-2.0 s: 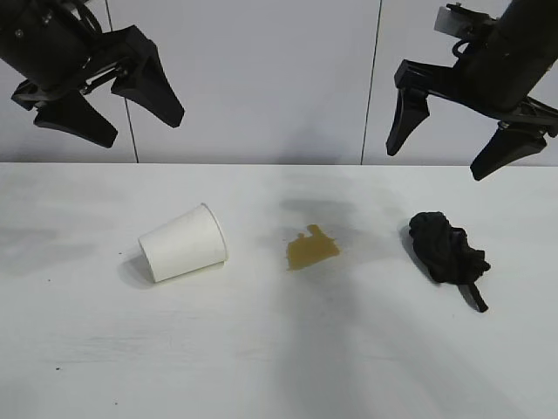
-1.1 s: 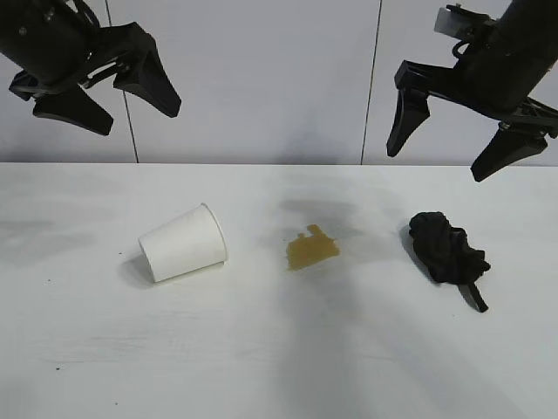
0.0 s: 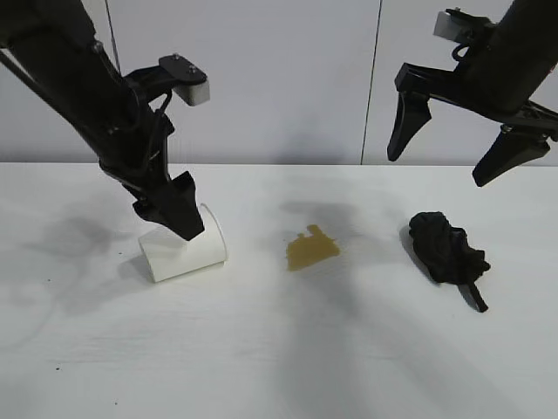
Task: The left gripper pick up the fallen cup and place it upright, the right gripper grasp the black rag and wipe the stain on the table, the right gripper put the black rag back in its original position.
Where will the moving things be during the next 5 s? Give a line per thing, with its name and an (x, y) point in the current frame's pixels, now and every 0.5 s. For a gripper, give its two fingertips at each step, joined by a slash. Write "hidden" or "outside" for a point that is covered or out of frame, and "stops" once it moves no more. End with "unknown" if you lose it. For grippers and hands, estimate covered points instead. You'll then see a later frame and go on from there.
white paper cup: (184, 244) (182, 247) (182, 246) (182, 246) (190, 244) (218, 220) (195, 186) (177, 152) (166, 191) (163, 218) (164, 241)
robot's left gripper: (180, 210)/(199, 240) (208, 247)/(227, 277) (205, 259)/(220, 289) (217, 255)/(226, 283) (224, 254)/(231, 280) (262, 220)/(270, 240) (237, 170)/(235, 183) (201, 121)/(202, 136) (193, 172)/(196, 191) (191, 199)/(194, 219) (192, 220)/(194, 242)

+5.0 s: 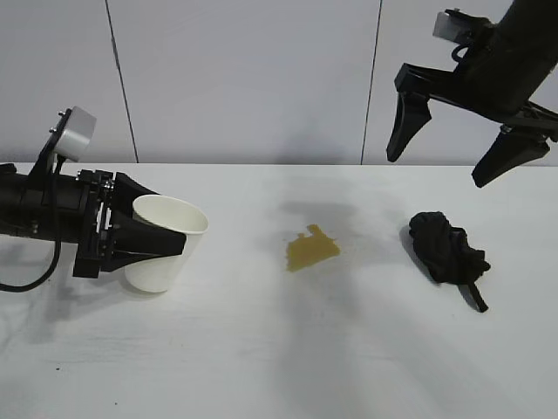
black rag: (447, 252) (447, 252) (447, 252) (447, 252) (447, 252) (447, 252) (447, 252) (447, 252) (449, 252) (451, 249) (419, 194)
robot's left gripper: (192, 220)/(194, 242) (190, 217)/(193, 248) (183, 178)/(192, 193) (146, 118)/(183, 105) (128, 137)/(173, 124) (128, 135)/(173, 123) (116, 143)/(163, 132) (112, 151)/(163, 131) (112, 151)/(163, 131) (112, 152)/(163, 131) (112, 156)/(164, 135)
robot's right gripper: (407, 170)/(462, 185) (407, 170)/(462, 185) (407, 170)/(463, 186) (406, 169)/(461, 185) (409, 168)/(464, 183) (423, 173)/(478, 181) (420, 217)/(474, 222) (425, 219)/(476, 221) (424, 238)/(472, 240) (442, 254)/(451, 255) (409, 196)/(418, 198)

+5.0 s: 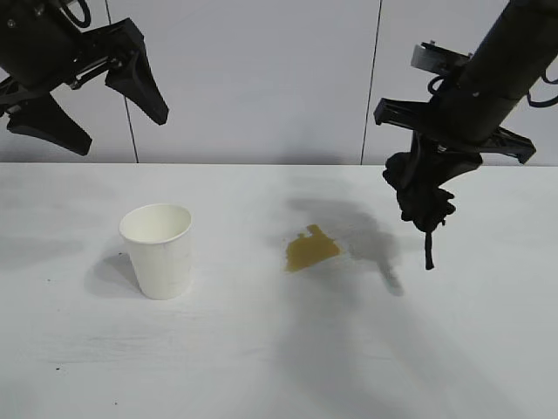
black rag: (419, 194) (311, 222) (322, 244) (340, 241) (297, 257) (374, 226) (311, 250) (299, 234) (368, 220) (422, 227) (396, 249)
robot's right gripper: (409, 196)/(418, 198) (299, 212)/(307, 213) (310, 242)/(318, 242) (375, 234)/(383, 233) (278, 254)/(286, 253) (364, 225)/(371, 225) (302, 247)/(310, 246) (286, 230)/(294, 230) (366, 226)/(374, 226) (420, 215)/(429, 216) (380, 245)/(390, 246)

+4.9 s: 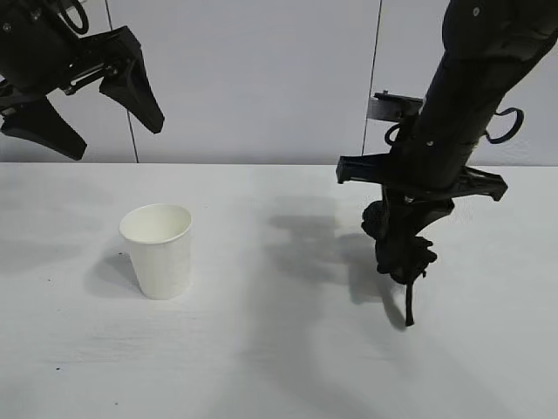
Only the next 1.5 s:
black rag: (398, 244) (385, 271) stops
robot's right gripper: (387, 243)/(396, 244) (356, 229)/(410, 238) (415, 166)/(471, 185) (409, 162)/(463, 183)

